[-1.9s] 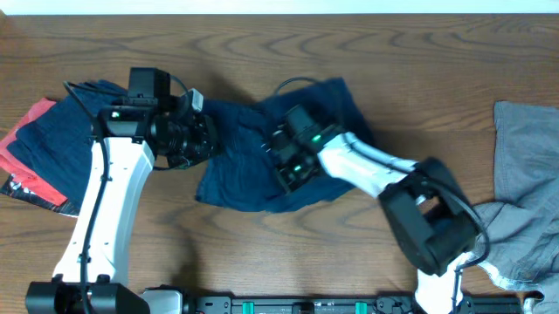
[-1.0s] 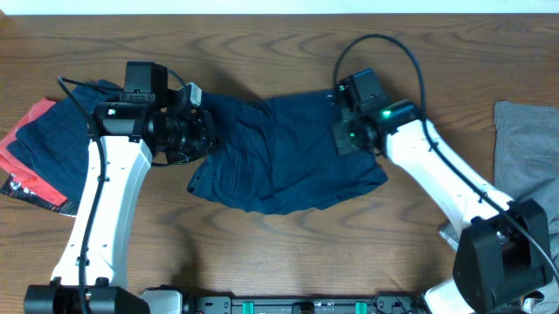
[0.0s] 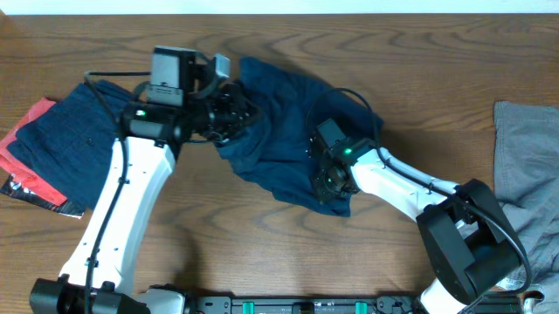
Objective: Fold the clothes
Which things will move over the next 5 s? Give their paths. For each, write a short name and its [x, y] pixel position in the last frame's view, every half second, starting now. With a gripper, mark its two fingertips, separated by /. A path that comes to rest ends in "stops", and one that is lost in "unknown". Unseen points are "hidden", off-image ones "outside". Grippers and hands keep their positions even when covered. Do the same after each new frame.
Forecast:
navy blue shorts: [293, 137] [307, 148] [313, 151] [317, 156] [314, 158] [314, 159] [328, 164] [344, 171] [358, 176] [360, 176] [362, 175]
robot's left gripper: [263, 112]/[263, 111] [305, 129]/[306, 129] [313, 137]/[314, 136] [329, 156]/[347, 155] [261, 115]/[279, 110] [258, 156]/[274, 152] [269, 202]/[276, 202] [257, 177]/[272, 178] [275, 180]/[291, 187] [284, 182]/[300, 192] [285, 179]/[305, 198]
robot's right gripper: [324, 190]/[324, 190] [322, 192]/[322, 192] [372, 163]/[372, 163] [396, 158]/[396, 158] [350, 148]/[350, 148] [311, 184]/[311, 184] [359, 196]/[359, 196] [397, 157]/[397, 157] [378, 182]/[383, 182] [375, 199]/[378, 199] [381, 197]/[384, 198]

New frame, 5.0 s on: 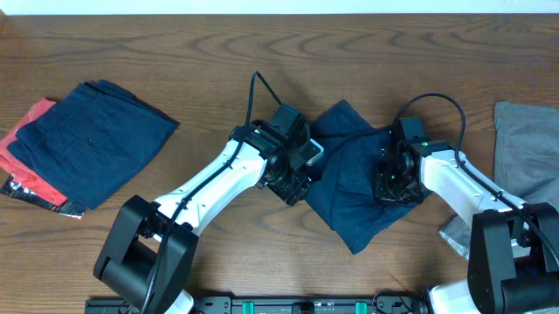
robot's left gripper: [285, 179]/[305, 198] [287, 183]/[307, 202] [309, 194]/[310, 195] [278, 150]/[279, 151] [280, 179]/[296, 193] [298, 183]/[314, 201] [289, 162]/[289, 163] [285, 173]/[298, 184] [295, 184]/[306, 195] [306, 178]/[313, 192] [308, 185]/[314, 197]

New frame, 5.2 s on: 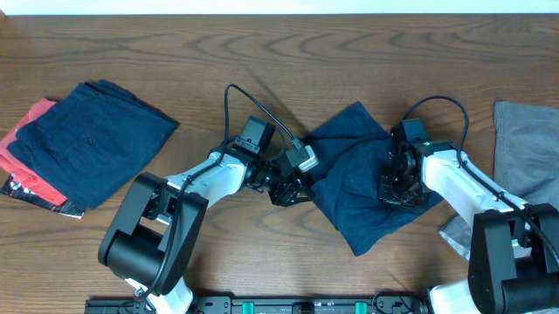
navy blue shorts: [369, 178] [369, 178] [370, 178] [371, 179] [372, 180] [377, 179] [383, 178] [388, 155] [390, 150] [365, 179] [351, 197]
robot's left gripper: [309, 186]/[314, 198] [308, 192]/[308, 192] [285, 150]/[288, 153] [300, 165]/[309, 179] [321, 192]/[323, 197] [310, 153]/[310, 154] [292, 132]/[302, 138] [286, 144]/[299, 151] [280, 152]/[300, 163] [273, 139]/[302, 155] [260, 181]/[291, 192]
robot's right gripper: [389, 203]/[393, 204] [389, 204]/[394, 205] [390, 205]/[394, 206] [390, 205]/[394, 206] [391, 208]/[395, 208] [392, 208]/[396, 209] [397, 212]/[398, 212] [416, 145]/[429, 148] [386, 114]/[400, 116] [331, 178]/[340, 176] [350, 165]/[372, 163]

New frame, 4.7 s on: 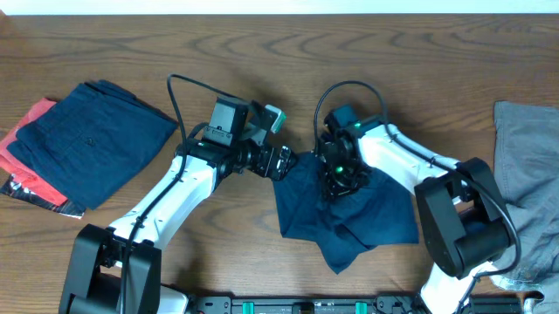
navy blue shorts: [349, 199] [353, 195] [353, 195] [353, 195] [356, 199] [358, 203] [355, 182] [335, 93] [357, 126] [362, 132] [346, 121]
robot's left gripper: [266, 147]/[297, 162] [264, 180]/[294, 191] [275, 177]/[303, 190] [273, 179]/[302, 191] [273, 179]/[302, 191] [273, 179]/[302, 191] [272, 179]/[301, 192] [262, 164]/[292, 177] [262, 162]/[292, 176] [262, 159]/[293, 173] [256, 152]/[287, 164]
robot's right gripper: [327, 197]/[332, 195] [366, 159]/[390, 158] [346, 163]/[369, 160] [328, 165]/[348, 165] [323, 161]/[341, 163] [327, 165]/[331, 165] [346, 155]/[346, 155] [387, 48]/[387, 48] [417, 92]/[417, 92] [397, 78]/[397, 78] [393, 63]/[393, 63]

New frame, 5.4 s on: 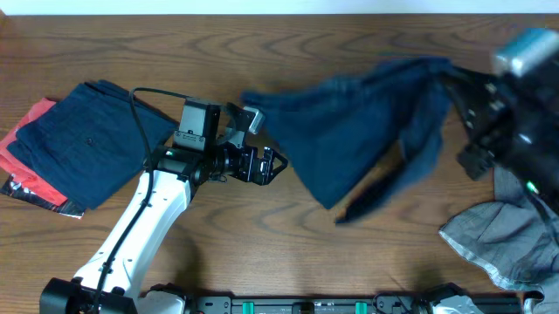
navy blue shorts: [360, 129] [363, 114] [363, 110] [358, 124] [354, 138] [343, 134] [332, 131] [332, 131] [333, 131] [332, 132] [321, 141]
robot's left gripper: [255, 152]/[286, 163] [254, 153]/[286, 164] [252, 153]/[284, 163] [236, 146]/[269, 153] [215, 131]/[248, 131] [213, 132]/[247, 129] [214, 129]/[247, 126] [223, 122]/[254, 118] [234, 127]/[263, 123] [248, 135]/[250, 135] [230, 170]/[231, 169]
robot's right gripper: [447, 72]/[447, 72] [384, 5]/[384, 5] outside [368, 13]/[368, 13] [399, 64]/[399, 64] outside [336, 57]/[375, 44] [358, 106]/[404, 100] [356, 110]/[403, 106] [346, 121]/[393, 116] [335, 166]/[374, 154]

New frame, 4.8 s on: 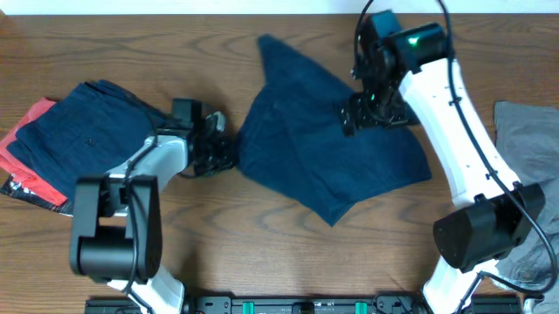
navy blue shorts: [325, 138] [314, 145] [314, 145] [316, 135] [318, 126] [320, 120] [321, 118] [319, 119] [318, 112] stops
robot's left gripper: [235, 164]/[236, 164] [230, 170]/[231, 169] [230, 170]/[231, 170] [230, 176]/[231, 176] [226, 186]/[227, 186] [227, 175]/[228, 175] [228, 157]/[229, 157] [225, 171]/[226, 171] [224, 175]/[224, 175] stops
robot's right gripper: [345, 138]/[389, 130] [318, 203]/[349, 187] [317, 210]/[337, 200] [341, 194]/[341, 194] [429, 9]/[477, 21] [401, 117]/[446, 126] [361, 175]/[399, 182] [355, 183]/[363, 185] [373, 109]/[373, 109] [362, 132]/[379, 130] [389, 161]/[413, 162]

